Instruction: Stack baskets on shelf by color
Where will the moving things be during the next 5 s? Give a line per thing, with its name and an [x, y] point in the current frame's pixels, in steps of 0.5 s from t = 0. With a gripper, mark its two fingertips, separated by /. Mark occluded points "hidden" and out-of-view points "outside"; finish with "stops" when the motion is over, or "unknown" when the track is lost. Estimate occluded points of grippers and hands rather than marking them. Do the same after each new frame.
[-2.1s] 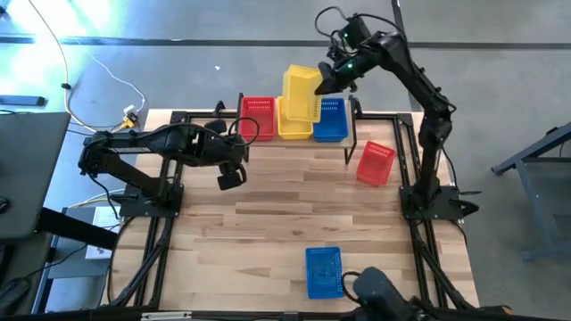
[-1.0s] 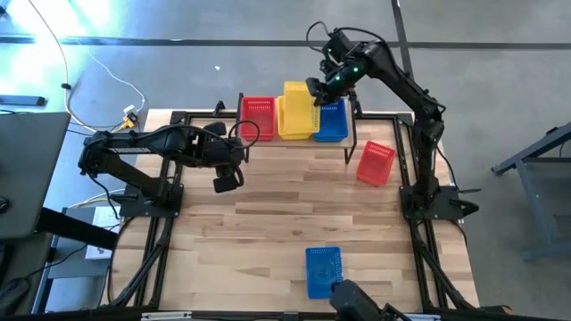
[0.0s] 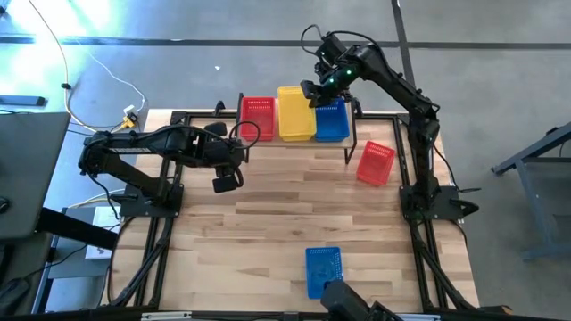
robot's right gripper: [310, 108]/[311, 108] [307, 102]/[311, 102] [305, 128]/[308, 127] [304, 163]/[306, 160] [315, 199]/[316, 195] [327, 226]/[327, 221] [346, 209]/[347, 204] [366, 187]/[368, 183] [365, 183]/[369, 176] stops

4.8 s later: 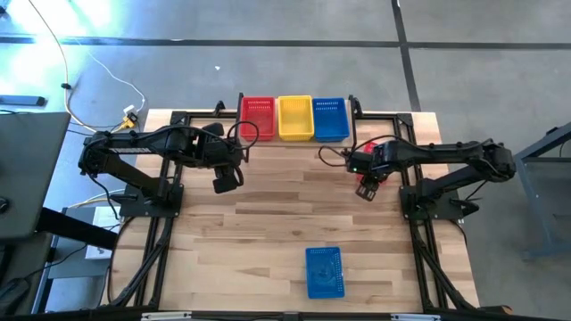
red plastic basket: [376, 163] [376, 163] [373, 168] [359, 181] [316, 194] [298, 207] [296, 212] [302, 203] [308, 194] [306, 196] [304, 198]
robot's left gripper: [232, 155]/[234, 164] [235, 154]/[237, 163] [235, 154]/[237, 163] [234, 162]/[239, 170] [233, 164]/[240, 169] [241, 168]/[248, 172] [245, 178]/[253, 180] [247, 182]/[254, 185] [247, 183]/[254, 185] [246, 187]/[254, 190] [247, 190]/[254, 194]
robot's right gripper: [367, 182]/[371, 176] [368, 187]/[371, 180] [374, 186]/[374, 185] [359, 197]/[359, 197] [327, 213]/[327, 213] [313, 228]/[313, 228] [308, 231]/[308, 231] [310, 215]/[310, 215] [312, 218]/[312, 218] [306, 221]/[308, 215] [321, 216]/[323, 209]

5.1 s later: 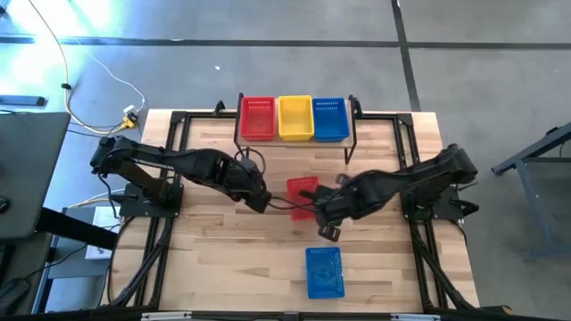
red plastic basket: [303, 198] [304, 199] [305, 199] [305, 199] [303, 203] [299, 210] [292, 196] [273, 153] [257, 116] stops
robot's left gripper: [250, 194]/[257, 198] [269, 191]/[276, 193] [284, 198]/[291, 200] [285, 197]/[291, 199] [287, 195]/[289, 196] [289, 202]/[289, 202] [285, 190]/[285, 190] [259, 144]/[260, 144] [241, 110]/[241, 110] stops
robot's right gripper: [324, 213]/[326, 207] [333, 191]/[337, 185] [336, 190]/[339, 184] stops

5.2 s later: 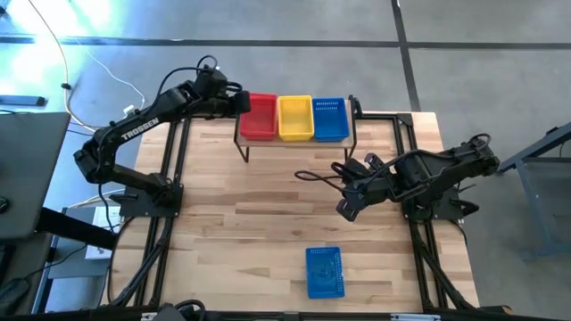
blue plastic basket: [325, 272] [325, 272] [325, 272] [325, 272] [325, 272] [325, 272] [324, 268] [318, 248] [313, 229] [317, 182] [328, 117]
robot's left gripper: [242, 109]/[245, 108] [237, 105]/[241, 104] [244, 134]/[247, 136] [244, 161]/[247, 164] [238, 167]/[240, 170] [237, 167]/[240, 170] [237, 167]/[240, 170] [237, 167]/[239, 171] [238, 173]/[239, 177] stops
robot's right gripper: [339, 189]/[343, 184] [339, 191]/[343, 186] [336, 222]/[338, 216] [331, 261]/[332, 253] [327, 278]/[326, 266] [328, 299]/[326, 287] [327, 300]/[326, 289] [327, 291]/[327, 290] [309, 262]/[309, 262] [303, 205]/[303, 205] [324, 144]/[324, 144]

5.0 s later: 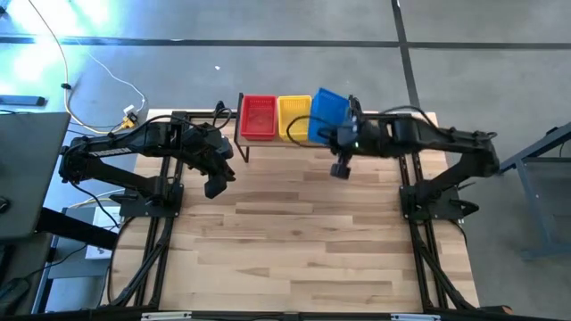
robot's left gripper: [234, 175]/[235, 180] [235, 169]/[236, 173] [234, 163]/[236, 167] [234, 163]/[236, 167] [234, 163]/[236, 167] [234, 163]/[236, 167] [236, 166]/[237, 171] [235, 179]/[236, 183] [229, 192]/[228, 196] stops
robot's right gripper: [324, 144]/[324, 144] [333, 128]/[333, 128] [334, 130]/[334, 130] [339, 132]/[339, 132] [339, 131]/[339, 131] [338, 133]/[339, 127] [335, 128]/[337, 122] [324, 139]/[328, 134] [315, 162]/[319, 157] [339, 137]/[341, 131] [394, 124]/[396, 118]

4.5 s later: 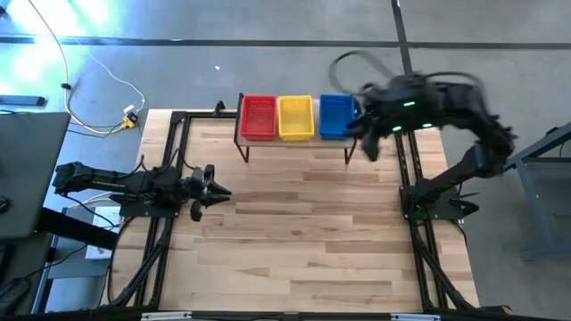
robot's right gripper: [339, 137]/[341, 131] [394, 124]/[396, 118] [383, 156]/[384, 150] [369, 171]/[369, 166] [361, 174]/[362, 169] stops

